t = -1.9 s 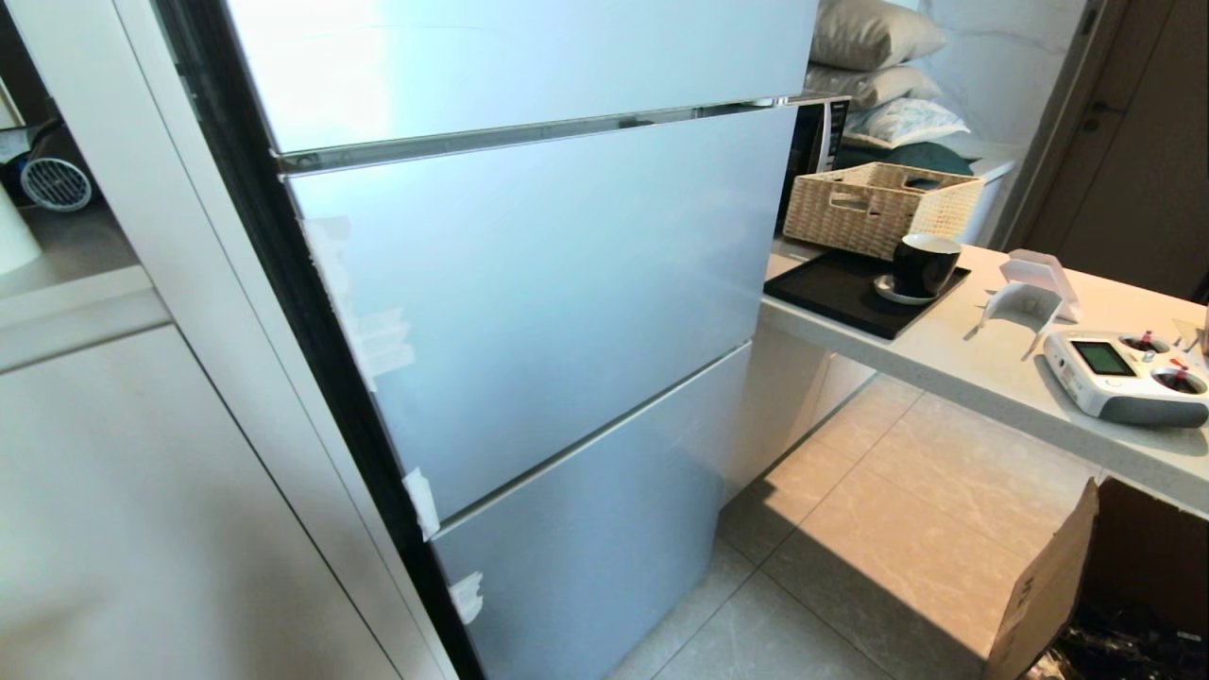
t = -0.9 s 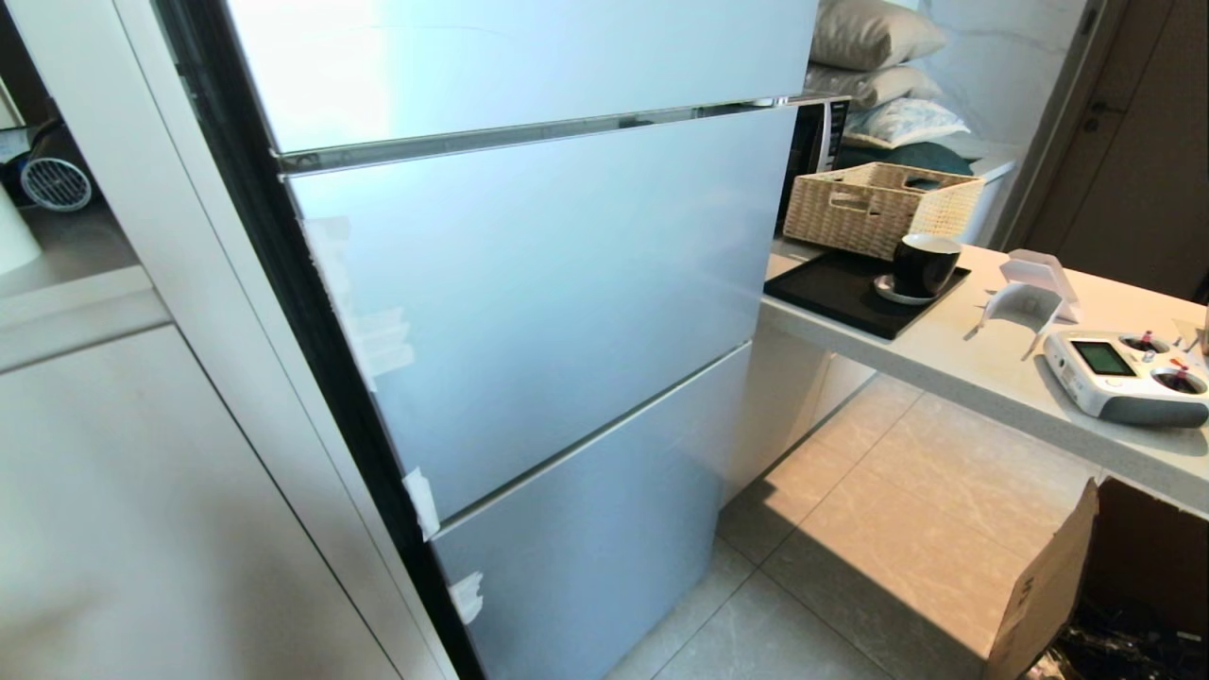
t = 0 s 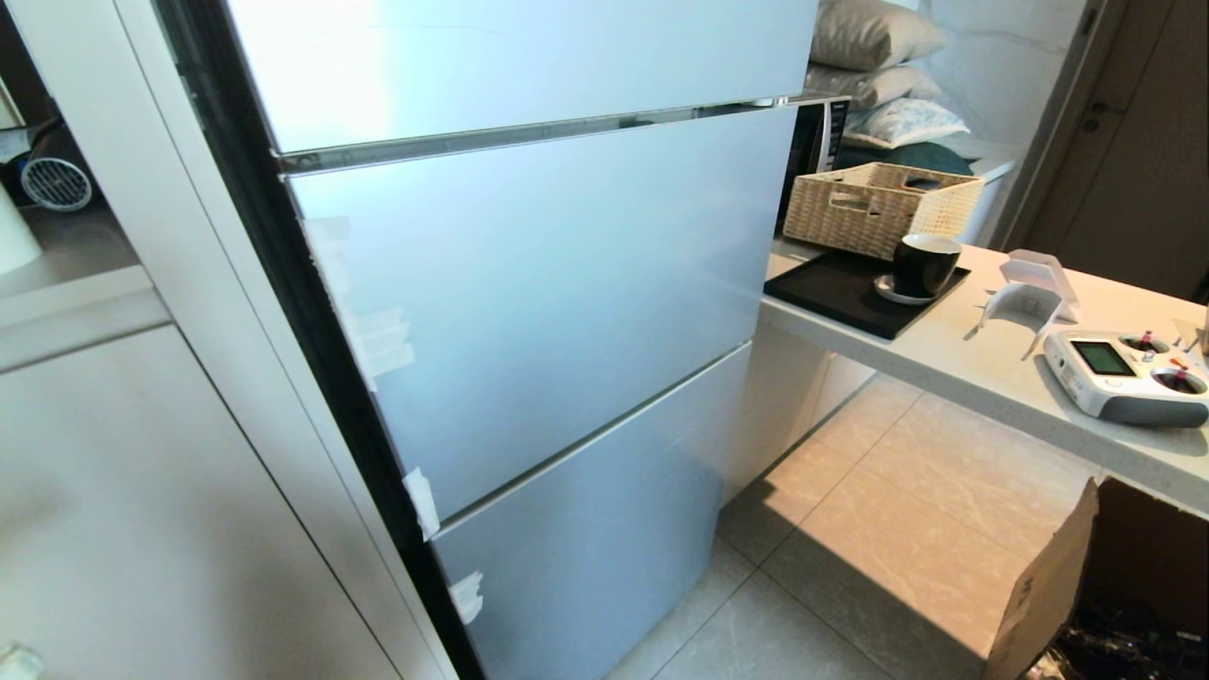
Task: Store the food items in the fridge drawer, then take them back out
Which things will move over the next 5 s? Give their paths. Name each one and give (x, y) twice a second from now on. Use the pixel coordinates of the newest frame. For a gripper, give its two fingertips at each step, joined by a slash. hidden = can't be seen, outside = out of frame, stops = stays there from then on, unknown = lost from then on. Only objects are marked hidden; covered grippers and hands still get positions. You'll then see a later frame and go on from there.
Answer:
silver fridge door: (555, 291) (555, 291) (555, 291) (555, 291) (555, 291) (557, 291) (563, 297) (619, 313) (765, 328) (911, 343) (1000, 321)
robot's left gripper: outside (201, 346)/(205, 344) (270, 273)/(273, 271) (301, 267)/(303, 265) (319, 280)/(322, 278) (347, 294)/(349, 292) (363, 300)/(366, 298) (390, 323)/(393, 321) (467, 429)/(470, 429) (367, 509)/(369, 511) (76, 464)/(81, 464)

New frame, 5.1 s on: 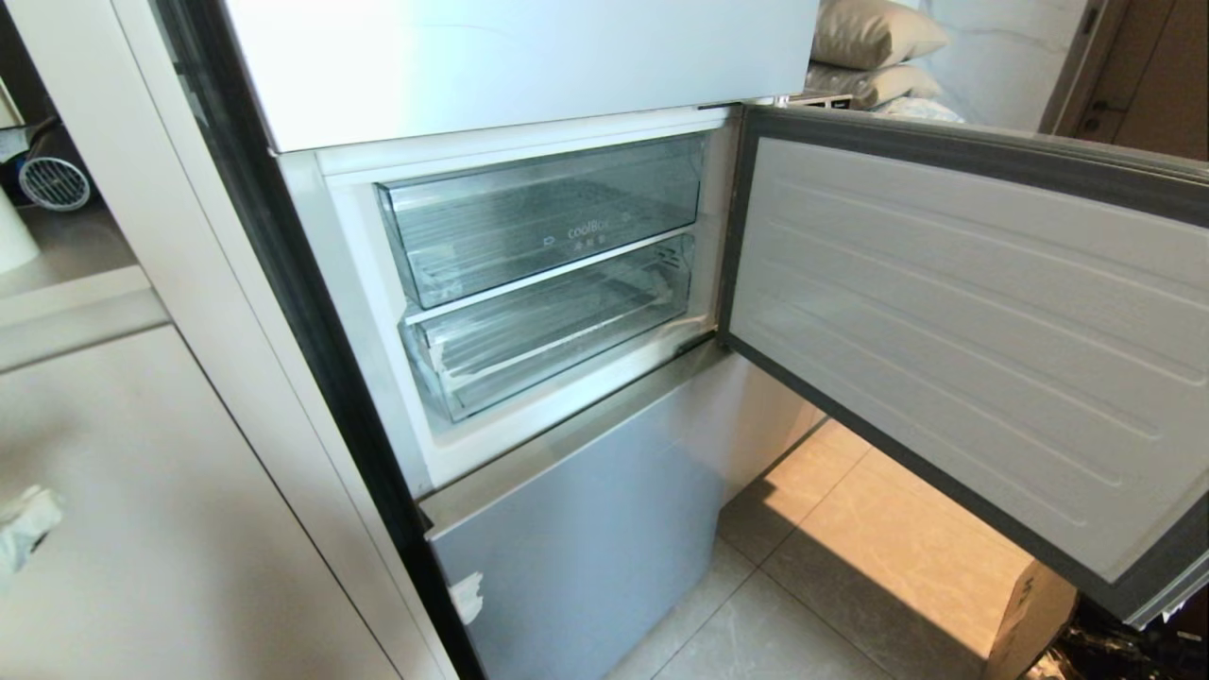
silver fridge door: (1005, 314) (1001, 291) (1005, 298) (1014, 303) (1023, 307) (1134, 331) (1181, 399) (1192, 417) stops
clear plastic fridge drawer: (550, 323) (550, 323) (550, 323) (559, 322) (567, 321) (717, 319) (913, 346) (960, 352) stops
robot's left gripper: (28, 477)/(34, 477) outside outside outside stops
robot's right gripper: outside outside outside outside outside outside outside outside outside outside (972, 466)/(1018, 461)

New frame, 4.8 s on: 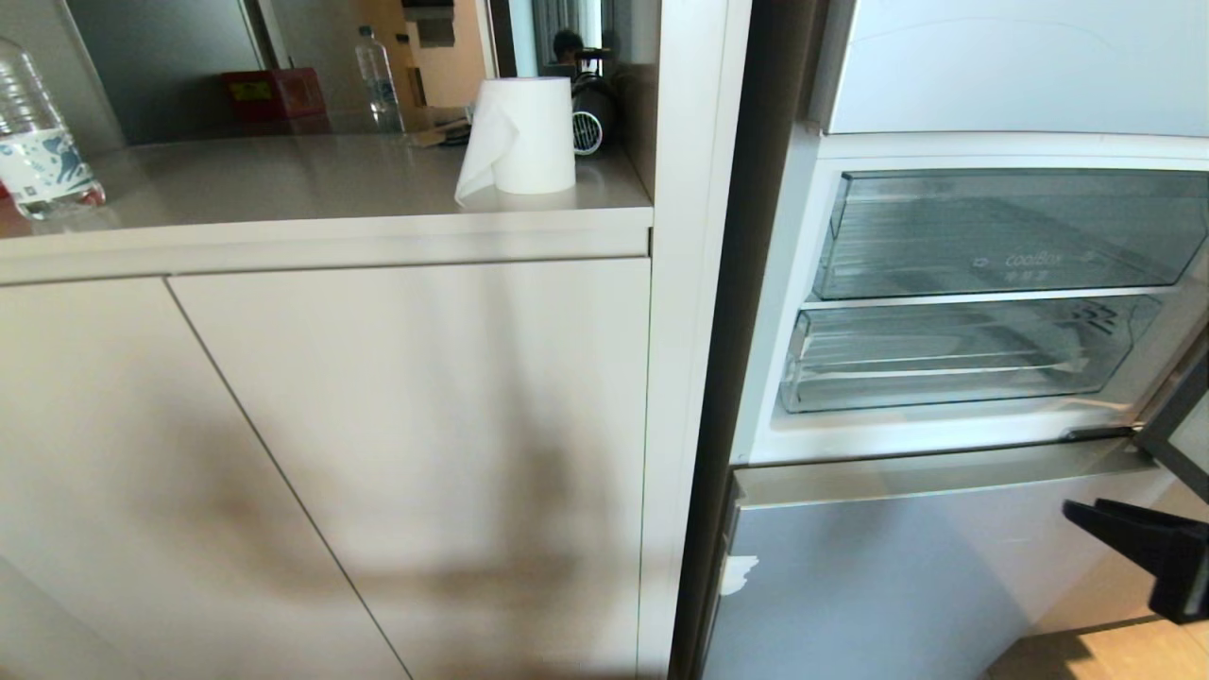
clear plastic fridge drawer: (965, 353) (965, 353) (965, 353) (965, 353) (965, 353) (965, 353) (965, 353) (965, 353) (969, 355) (979, 364) (995, 383)
robot's right gripper: (1064, 500)/(1094, 499) (889, 427)/(946, 419) (821, 392)/(887, 382) (798, 378)/(872, 367) (796, 355)/(873, 347) (783, 346)/(858, 340) (779, 339)/(853, 334) (772, 341)/(816, 336) (783, 340)/(785, 340) (795, 356)/(797, 356) (824, 393)/(838, 391)

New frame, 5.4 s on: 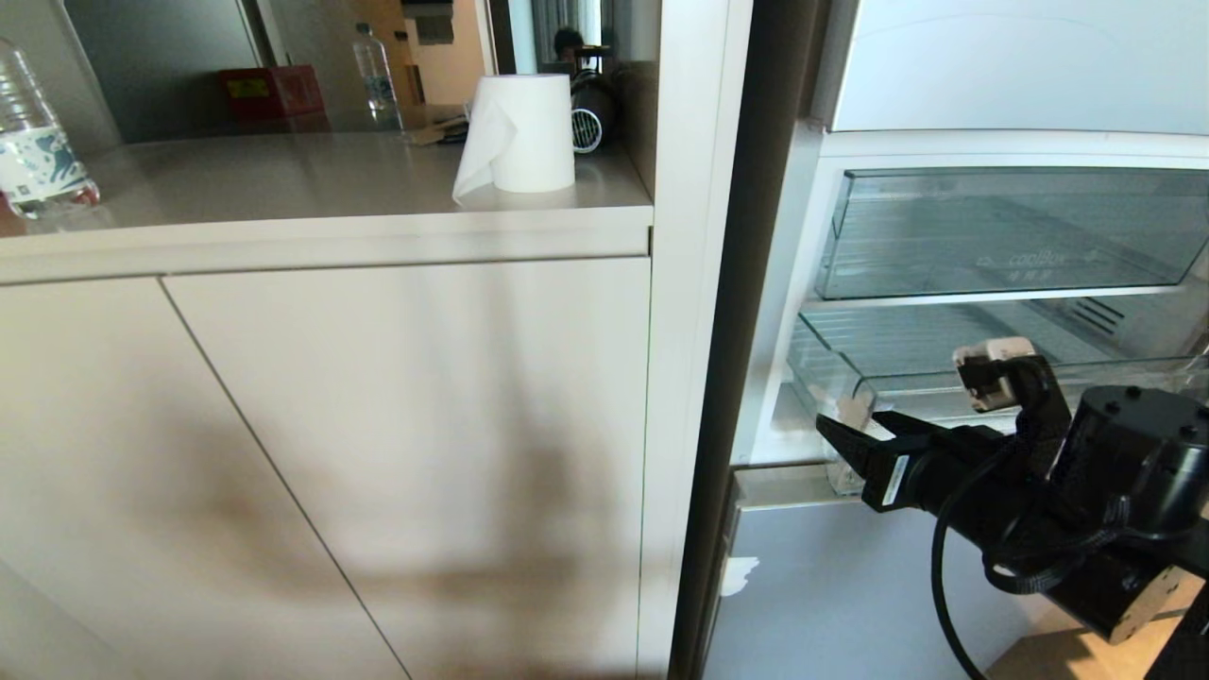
clear plastic fridge drawer: (1001, 391) (1001, 391) (1001, 391) (1001, 391) (1002, 392) (1007, 397) (1014, 406) (1015, 407) (1016, 408) (1022, 416) (1030, 429)
robot's right gripper: (820, 415)/(871, 407) (842, 483)/(917, 464) (981, 438)/(1040, 431) (977, 353)/(980, 353) (919, 345)/(922, 345) (944, 390)/(945, 389) (975, 384)/(977, 384) (994, 387)/(996, 387) (1024, 405)/(1026, 405) (1031, 417)/(1034, 417) (1062, 435)/(1064, 435)

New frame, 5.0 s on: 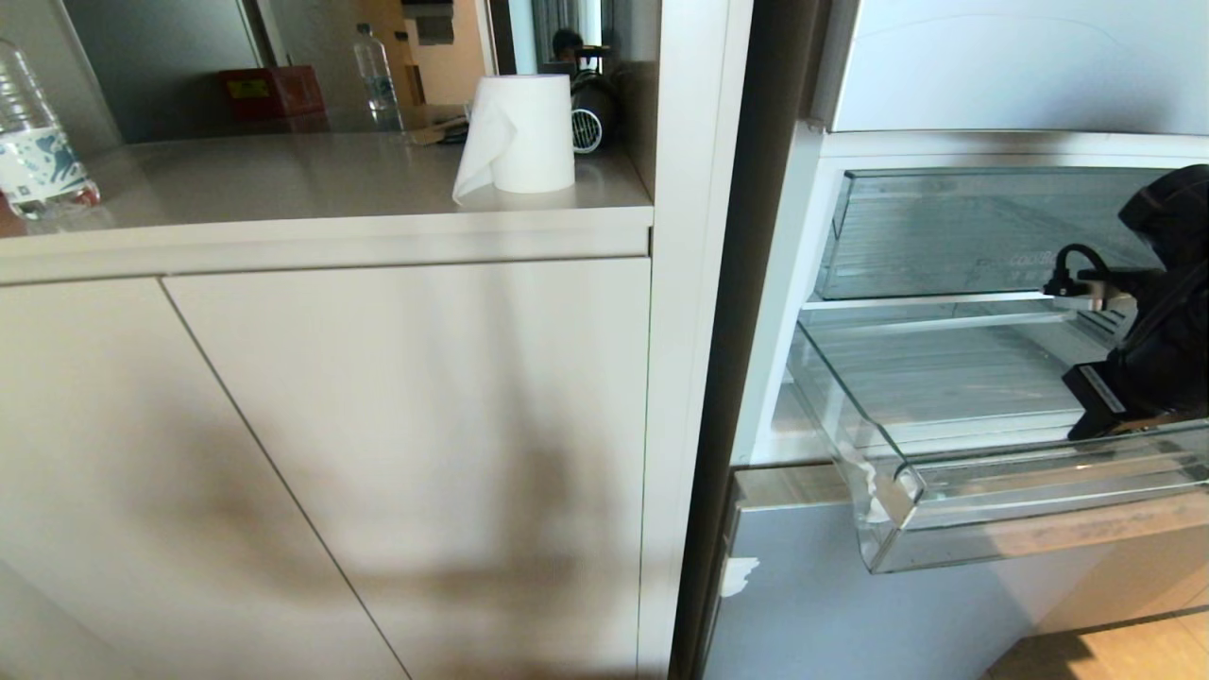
silver fridge door: (1194, 419) (1194, 419) (1194, 419) (1194, 419) (1194, 419) (1194, 419) (1194, 419) (1193, 416) (1175, 370) (1114, 320) (1012, 300)
clear plastic fridge drawer: (1030, 429) (1033, 435) (1037, 441) (1037, 442) (1037, 442) (1037, 442) (1037, 442) (1032, 440) (954, 416) (752, 381) (611, 378)
robot's right gripper: (1062, 435)/(1064, 435) (1088, 445)/(1090, 445) (1099, 430)/(1101, 430) (1143, 421)/(1146, 421) outside outside outside outside stops

